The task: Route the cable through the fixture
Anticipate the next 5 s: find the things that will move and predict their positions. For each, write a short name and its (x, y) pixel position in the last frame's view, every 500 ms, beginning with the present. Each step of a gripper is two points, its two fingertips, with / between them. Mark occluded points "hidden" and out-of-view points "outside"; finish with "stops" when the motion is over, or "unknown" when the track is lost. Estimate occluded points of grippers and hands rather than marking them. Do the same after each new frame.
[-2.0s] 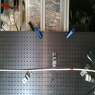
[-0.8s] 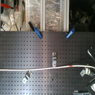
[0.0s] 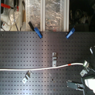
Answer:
white cable with red marker: (47, 68) (46, 69) (46, 68) (46, 68) (46, 68) (47, 68) (47, 69) (47, 68) (47, 68) (46, 67) (45, 66)
black robot gripper: (93, 71)/(94, 69) (91, 71)/(92, 69) (90, 76)/(92, 74) (90, 78)/(92, 76) (89, 81)/(91, 79) (90, 82)/(92, 81) outside outside outside (87, 84)/(90, 82) (85, 81)/(87, 79)

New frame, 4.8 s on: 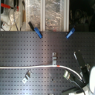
white cable with red marker: (44, 66) (46, 67) (47, 67) (47, 65) (45, 64) (46, 67) (47, 69) (47, 72) (47, 73) (47, 72) (45, 70)
black robot gripper: (83, 83)/(85, 81) (88, 77)/(90, 75) (94, 72)/(94, 69) (92, 69)/(94, 67) (89, 68)/(90, 66) (90, 71)/(91, 69) (91, 74)/(92, 71) outside outside (93, 77)/(94, 74) (87, 73)/(88, 70)

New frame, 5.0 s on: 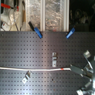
white cable with red marker: (45, 70) (44, 70) (42, 69) stops
black robot gripper: (87, 73)/(88, 70) (84, 71)/(84, 69) (82, 71)/(83, 69) (82, 73)/(83, 71) (83, 75)/(83, 72) (83, 75)/(83, 73) (83, 75)/(83, 73) (83, 76)/(83, 73) (83, 75)/(84, 73) (83, 74)/(84, 72) (82, 73)/(83, 70)

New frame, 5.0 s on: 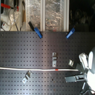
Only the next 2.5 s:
white cable with red marker: (42, 70) (42, 70) (41, 70) (40, 71) (39, 71) (38, 71)
black robot gripper: (82, 73)/(83, 70) (82, 73)/(82, 71) (80, 76)/(81, 74) (78, 79)/(79, 76) (76, 80)/(77, 78) (71, 80)/(72, 78)

